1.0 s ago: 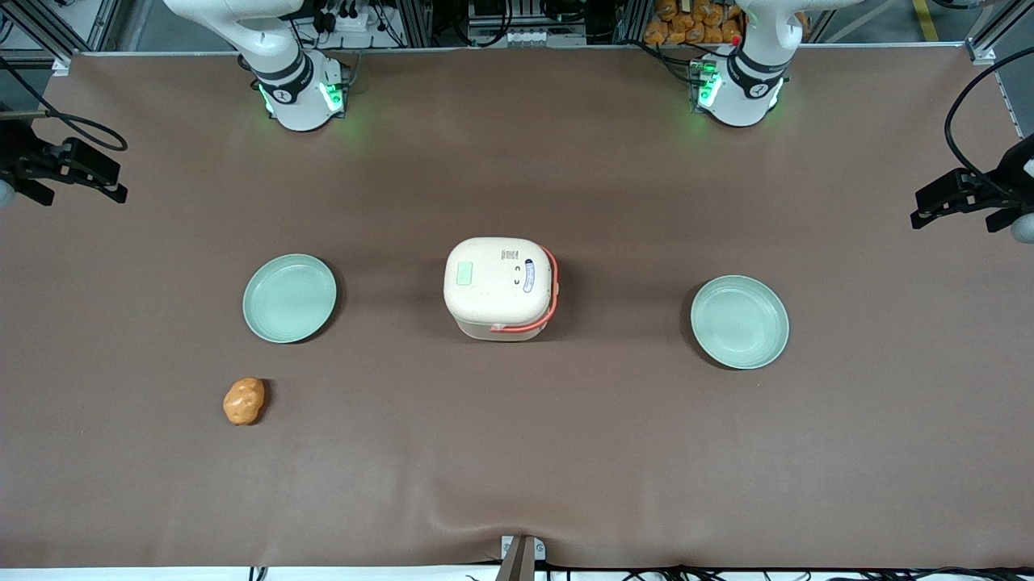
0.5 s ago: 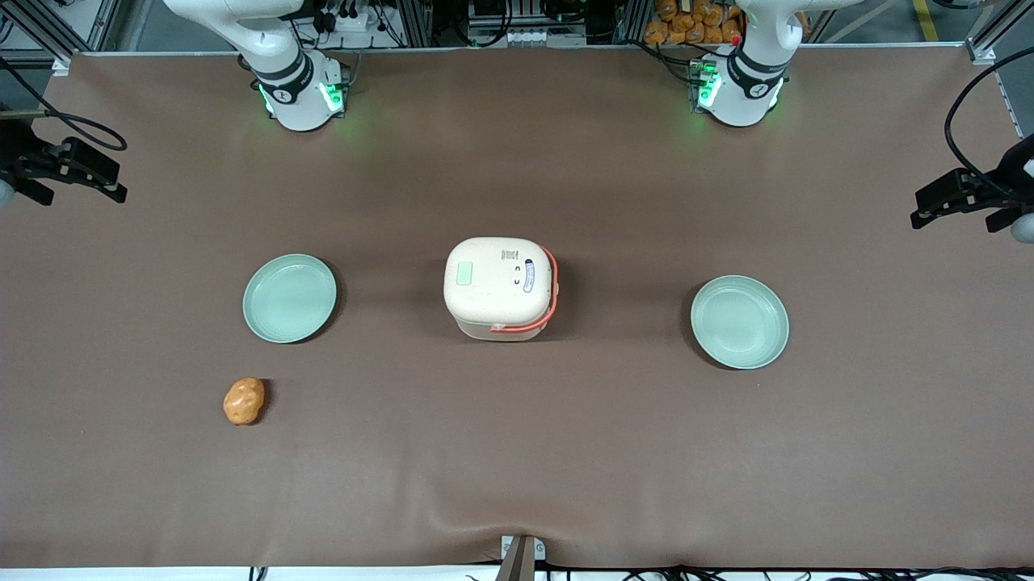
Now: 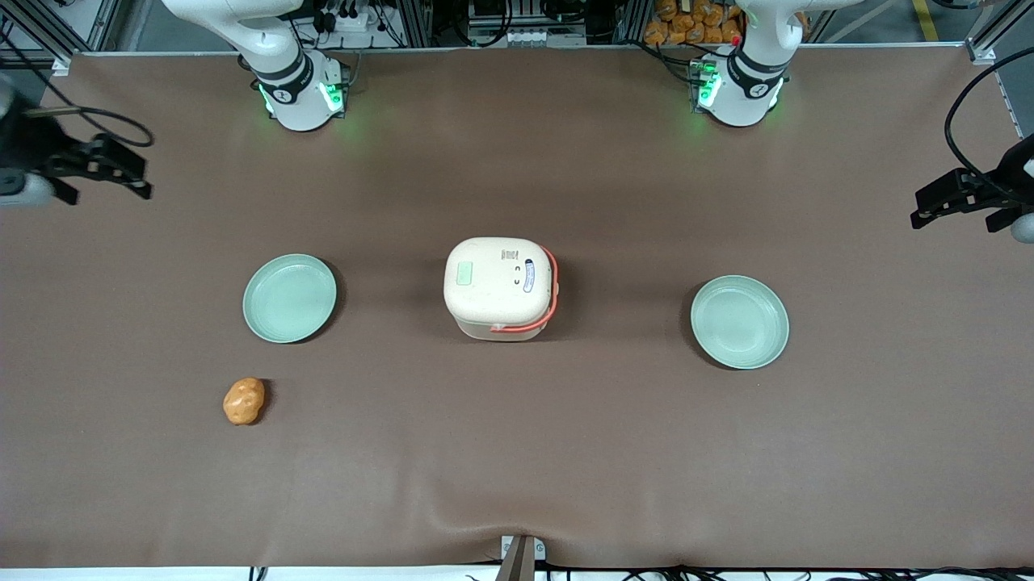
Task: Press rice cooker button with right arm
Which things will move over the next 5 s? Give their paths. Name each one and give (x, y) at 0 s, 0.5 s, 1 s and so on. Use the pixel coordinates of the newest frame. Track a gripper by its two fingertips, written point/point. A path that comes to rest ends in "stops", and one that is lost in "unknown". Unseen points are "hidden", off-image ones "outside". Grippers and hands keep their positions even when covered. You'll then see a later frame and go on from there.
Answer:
white rice cooker lid: (498, 279) (498, 279) (498, 279) (498, 279) (498, 279) (498, 279) (498, 279) (498, 279) (502, 276) (519, 264) (535, 260)
gripper: (79, 199)/(146, 194) (220, 186)/(285, 181) (335, 208)/(390, 206) (431, 238)/(440, 238) (460, 259)/(460, 259) (466, 274)/(466, 274) (466, 273)/(466, 273) (468, 275)/(468, 275) (466, 274)/(466, 274) (425, 255)/(428, 255) (265, 219)/(313, 218)

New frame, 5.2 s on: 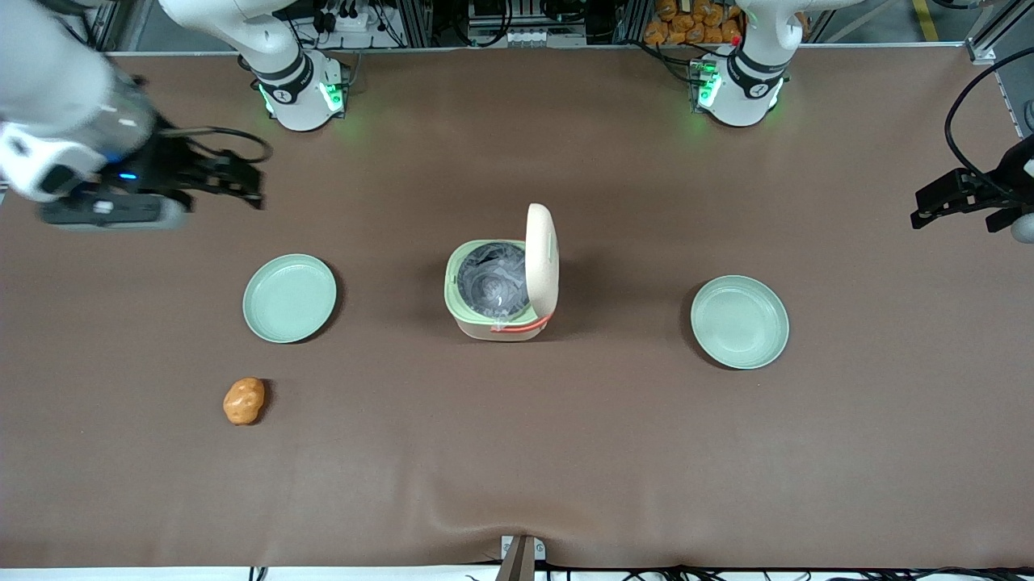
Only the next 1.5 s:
gripper: (196, 207)/(260, 204) (89, 210)/(152, 208) (68, 208)/(128, 208) (60, 189)/(123, 188)

